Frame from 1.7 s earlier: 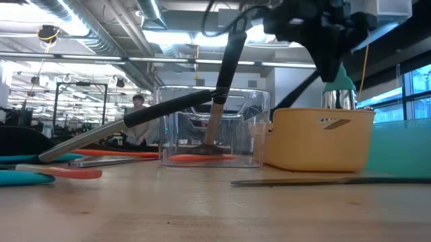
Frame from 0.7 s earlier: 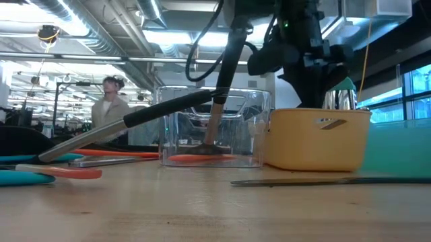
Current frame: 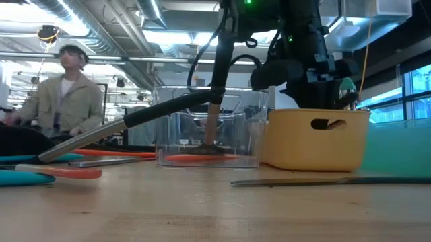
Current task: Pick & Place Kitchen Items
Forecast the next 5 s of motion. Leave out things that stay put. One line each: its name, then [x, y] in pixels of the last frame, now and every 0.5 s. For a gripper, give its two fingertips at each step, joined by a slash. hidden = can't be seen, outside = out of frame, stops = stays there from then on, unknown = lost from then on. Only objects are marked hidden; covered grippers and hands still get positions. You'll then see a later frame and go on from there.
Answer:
black kitchen utensil: [337, 113] [339, 119] [340, 123] stops
right gripper: [319, 137]/[331, 137] [315, 113]/[326, 112] [312, 94]/[321, 91] outside outside outside outside outside outside [33, 143]/[103, 154] [28, 178]/[99, 180]

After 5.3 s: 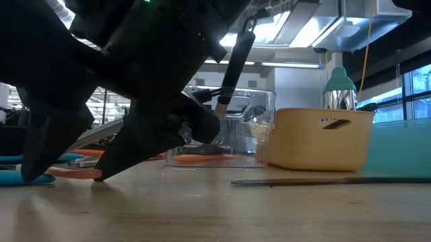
knife with orange and white handle: [48, 171] [65, 177] [70, 178] [80, 181] [94, 187] stops
steel utensil with black grip: [108, 129] [108, 130] [108, 131] [108, 134] [111, 141] [111, 135] stops
right gripper: [27, 180]/[97, 179] [63, 182]/[96, 177] [71, 180]/[88, 177] [94, 183]/[106, 181] [155, 190]/[163, 189] [170, 171]/[178, 169] [162, 96]/[171, 97] outside outside outside outside

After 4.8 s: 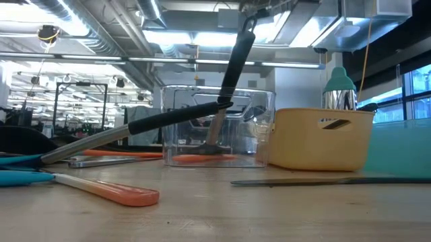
knife with orange and white handle: [94, 187] [94, 187] [94, 187] [101, 188] [114, 192] [125, 193] [145, 193] [156, 195] stops
steel utensil with black grip: [111, 135] [111, 135] [111, 135] [114, 140] [116, 143] [115, 138] [116, 141] stops
left gripper: outside outside outside [47, 161]/[61, 153] [55, 175]/[66, 160] [73, 182]/[82, 167] [121, 184]/[119, 172] [169, 163]/[155, 152] [158, 141]/[154, 131] [112, 170]/[120, 145] [214, 232]/[173, 181]
right gripper: outside outside [39, 27]/[253, 61] [15, 33]/[248, 69] [33, 56]/[258, 72] [92, 88]/[281, 80] [138, 113]/[306, 84] [216, 140]/[351, 84] [252, 117]/[391, 64] [280, 111]/[422, 59] [292, 108]/[428, 57]

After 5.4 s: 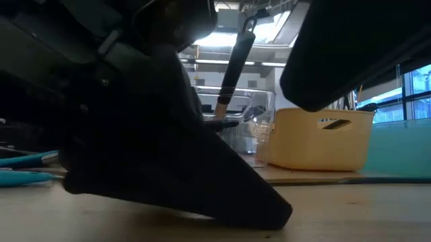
left gripper: [284, 220]/[219, 178] [210, 74]/[192, 71] outside outside outside outside outside outside outside outside outside
right gripper: [306, 108]/[430, 57] outside outside outside outside outside outside outside [67, 57]/[101, 40] [126, 37]/[156, 16] [147, 63]/[125, 18]

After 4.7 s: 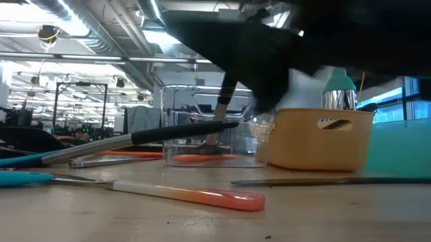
knife with orange and white handle: [152, 190] [152, 190] [152, 190] [152, 190] [152, 190] [153, 190] [158, 189] [164, 189] [167, 190] [174, 195] [181, 199]
left gripper: outside outside outside outside outside outside outside [58, 68]/[82, 68] [78, 103]/[99, 96] [84, 130]/[110, 117] [99, 179]/[130, 154]
right gripper: [166, 24]/[192, 0] [135, 89]/[93, 44] [105, 143]/[64, 132] [100, 160]/[104, 155] [120, 172]/[121, 171] [140, 184]/[137, 187] [160, 189]/[156, 194] [173, 189]/[169, 196] [176, 191]/[172, 198] [183, 196]/[179, 205] [189, 201]/[185, 213]

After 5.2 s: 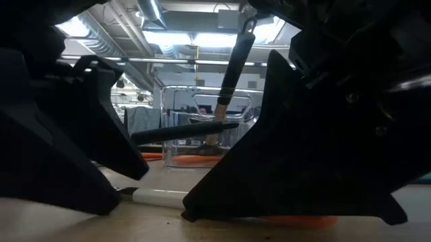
knife with orange and white handle: [182, 200] [197, 199] [188, 186] [180, 174] [163, 169] [145, 173] [138, 135] [134, 87] [131, 48] hidden hidden
left gripper: [112, 208]/[143, 175] [132, 210]/[158, 177] [142, 208]/[160, 184] [152, 206]/[163, 191] [131, 202]/[143, 186] [92, 200]/[108, 183] [74, 177]/[93, 160] [62, 148]/[82, 132] [53, 125]/[74, 110] outside outside
right gripper: [191, 202]/[186, 214] [205, 201]/[201, 214] [197, 175]/[195, 178] [189, 148]/[190, 142] [179, 116]/[158, 99] [167, 115]/[112, 89] [145, 114]/[94, 88] [121, 112]/[82, 90] [94, 99]/[63, 79] [49, 43]/[16, 20] outside

